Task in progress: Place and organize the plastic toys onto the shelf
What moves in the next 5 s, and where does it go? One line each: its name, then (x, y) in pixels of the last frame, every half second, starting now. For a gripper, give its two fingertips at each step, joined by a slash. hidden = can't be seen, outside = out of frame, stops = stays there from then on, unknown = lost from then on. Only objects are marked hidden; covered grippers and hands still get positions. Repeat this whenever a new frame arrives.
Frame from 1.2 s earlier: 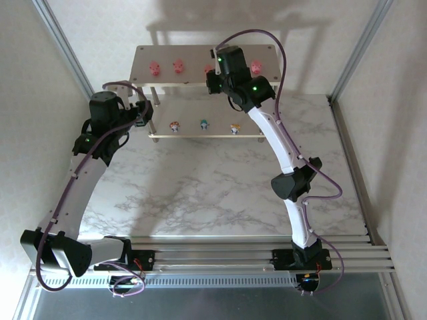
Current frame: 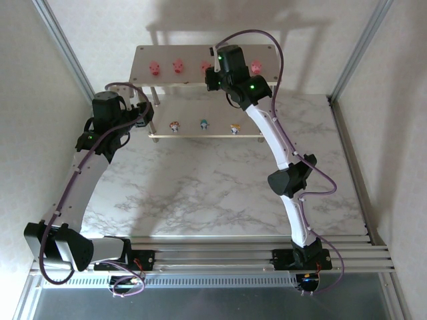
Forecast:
robot's left gripper: (135, 107)/(148, 105) (135, 107)/(148, 105) (134, 107)/(148, 105) (130, 113)/(144, 111) (114, 122)/(135, 116) (105, 141)/(128, 130) (105, 158)/(129, 149) (112, 159)/(136, 152) (112, 156)/(135, 149) stops
robot's right gripper: (210, 74)/(213, 73) (206, 74)/(209, 74) (197, 74)/(200, 74) (248, 57)/(254, 56) (325, 131)/(352, 136) (306, 155)/(333, 165) (294, 155)/(316, 166) (291, 155)/(314, 164) (288, 160)/(311, 165) (277, 159)/(299, 160) (278, 155)/(300, 157)

